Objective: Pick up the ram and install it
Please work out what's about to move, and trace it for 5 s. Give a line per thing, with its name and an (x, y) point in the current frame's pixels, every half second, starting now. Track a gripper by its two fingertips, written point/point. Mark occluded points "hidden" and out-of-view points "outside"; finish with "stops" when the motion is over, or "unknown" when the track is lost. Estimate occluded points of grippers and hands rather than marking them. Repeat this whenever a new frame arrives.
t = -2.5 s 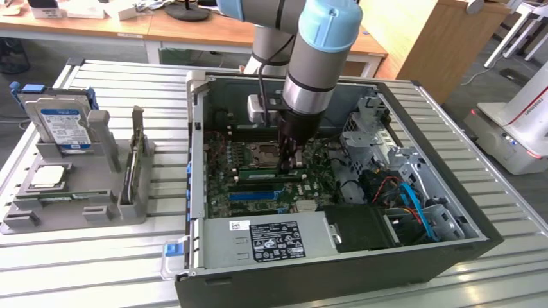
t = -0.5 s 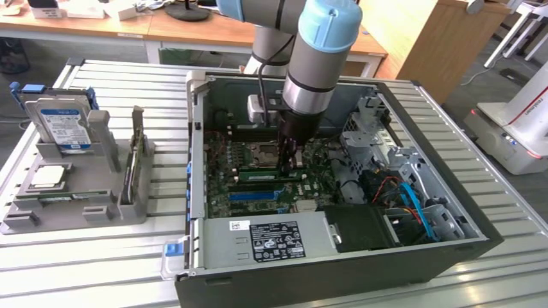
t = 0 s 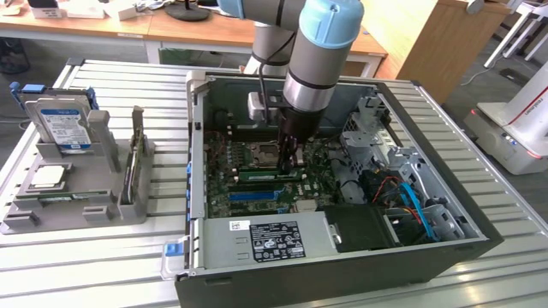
black robot gripper: (284, 173)/(284, 169) (286, 169)/(286, 165) (286, 165)/(286, 162) (287, 163)/(287, 160) (287, 163)/(287, 160) (287, 163)/(287, 160) (287, 163)/(287, 160) (287, 163)/(287, 160) (289, 163)/(289, 160) (295, 163)/(295, 160) (302, 164)/(302, 160)

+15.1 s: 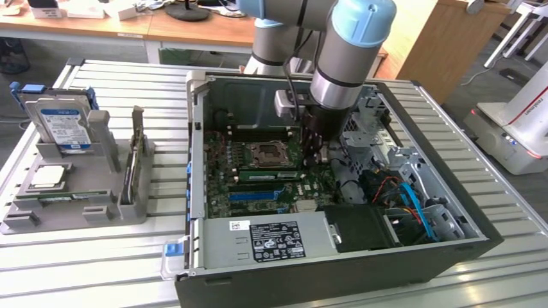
black robot gripper: (307, 170)/(307, 167) (308, 168)/(308, 164) (309, 166)/(309, 163) (306, 166)/(306, 163) (299, 166)/(299, 163) (288, 167)/(288, 163) (280, 167)/(280, 164) (275, 167)/(275, 164) (269, 167)/(269, 164) (264, 168)/(264, 164) (262, 168)/(262, 164)

